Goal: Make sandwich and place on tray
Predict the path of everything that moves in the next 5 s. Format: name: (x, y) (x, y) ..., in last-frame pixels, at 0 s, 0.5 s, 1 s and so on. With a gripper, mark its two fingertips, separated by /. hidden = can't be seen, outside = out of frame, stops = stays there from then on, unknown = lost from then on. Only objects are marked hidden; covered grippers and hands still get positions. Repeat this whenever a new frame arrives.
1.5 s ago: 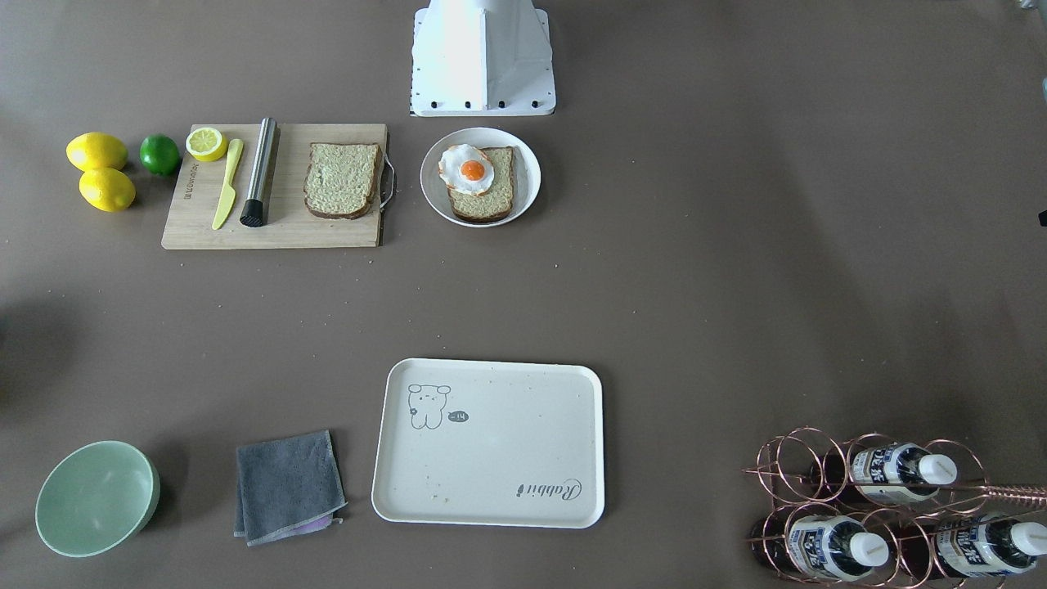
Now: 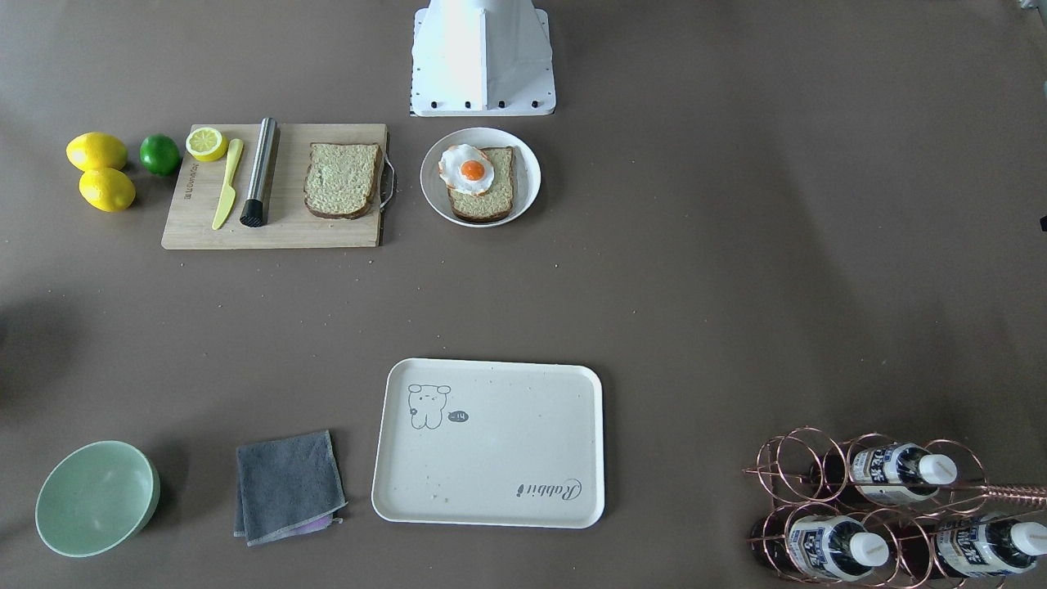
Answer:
robot's left gripper: outside/(1038, 230) outside/(1039, 230) outside/(1045, 236) outside outside (1019, 299)/(951, 270) (889, 279)/(831, 258) (736, 249)/(684, 236) (628, 220)/(579, 207) (585, 196)/(536, 182) (582, 195)/(534, 181)
robot's right gripper: outside outside outside outside outside outside outside (21, 189)/outside (138, 180)/(85, 187) (232, 164)/(180, 169) (292, 139)/(251, 144)

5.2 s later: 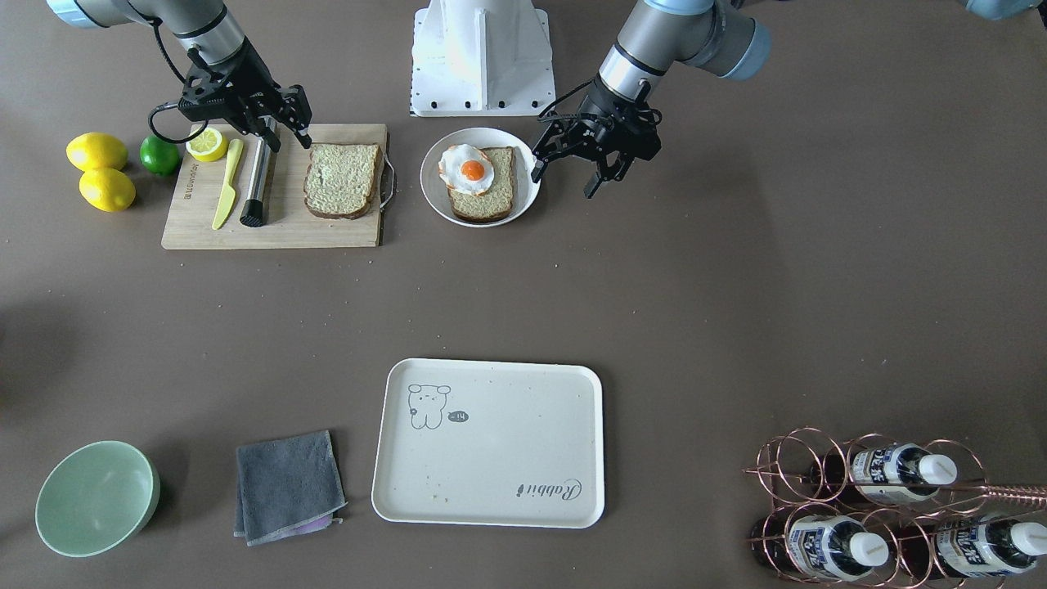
plain bread slice: (342, 180) (342, 180) (342, 180) (349, 175) (360, 167) (383, 160) (439, 159) (470, 160) (486, 163) (485, 168) (484, 173)
robot's right gripper: (308, 145)/(277, 149) (328, 153)/(300, 156) (330, 152)/(305, 156) (322, 152)/(320, 153) (326, 136)/(324, 136) (356, 116)/(355, 116) (422, 119)/(421, 119) (455, 120)/(454, 121) (458, 130)/(457, 130) (454, 140)/(450, 142) (451, 147)/(416, 161)

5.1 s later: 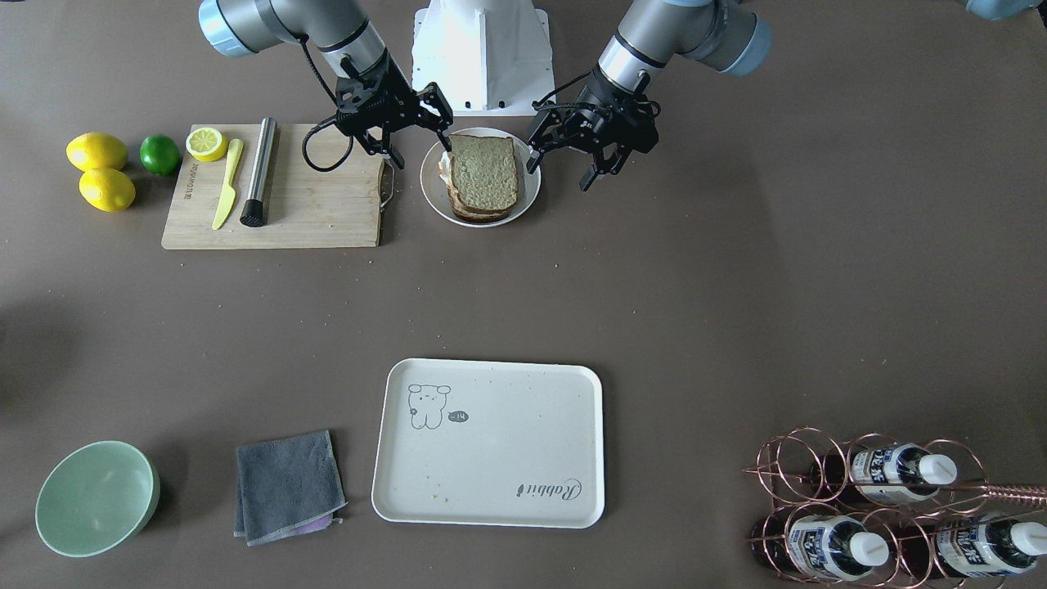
plain bread slice: (484, 173) (484, 173) (484, 173) (484, 173) (484, 173) (484, 173) (484, 173) (482, 179) (479, 188) (475, 196) (483, 269)
white round plate: (479, 177) (479, 177) (479, 177) (479, 177) (479, 177) (479, 177) (479, 177) (477, 185) (475, 198) (472, 210) (480, 281)
brown-crusted bread slice: (481, 183) (481, 183) (481, 183) (481, 183) (481, 183) (481, 183) (481, 183) (478, 191) (474, 202) (470, 213) (479, 286)
fried egg: (466, 169) (466, 169) (466, 169) (466, 169) (466, 169) (466, 169) (466, 169) (463, 175) (460, 185) (456, 194) (462, 264)
robot's left gripper: (577, 188)/(529, 172) (577, 187)/(529, 171) (569, 178)/(522, 162) (570, 180)/(523, 165) (572, 185)/(526, 170) (562, 180)/(523, 168) (546, 177)/(526, 170) (537, 176)/(525, 172) (530, 179)/(528, 178) (530, 201)/(529, 201) (541, 261)/(539, 261)
robot's right gripper: (447, 150)/(405, 166) (344, 214)/(288, 224) (155, 262)/(79, 273) outside outside outside outside outside outside outside outside

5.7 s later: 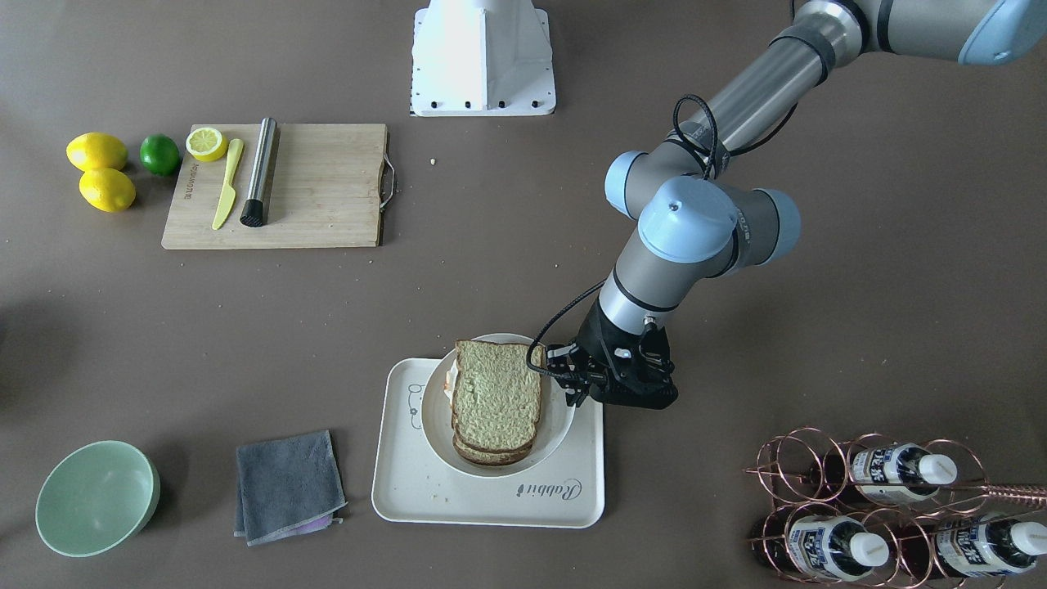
plain bread slice: (497, 398) (495, 413) (492, 428) (492, 438) stops
white round plate: (497, 406) (492, 420) (488, 434) (484, 443) stops
brown-crusted bread slice: (496, 414) (492, 427) (488, 441) (486, 450) stops
fried egg: (476, 388) (473, 400) (470, 412) (468, 420) stops
robot's left gripper: (566, 394)/(565, 394) (564, 438)/(562, 438) (547, 429)/(545, 429) (583, 445)/(546, 439) (665, 401)/(602, 389) (800, 335)/(740, 317) (950, 308)/(887, 282) outside/(1011, 256) outside outside outside

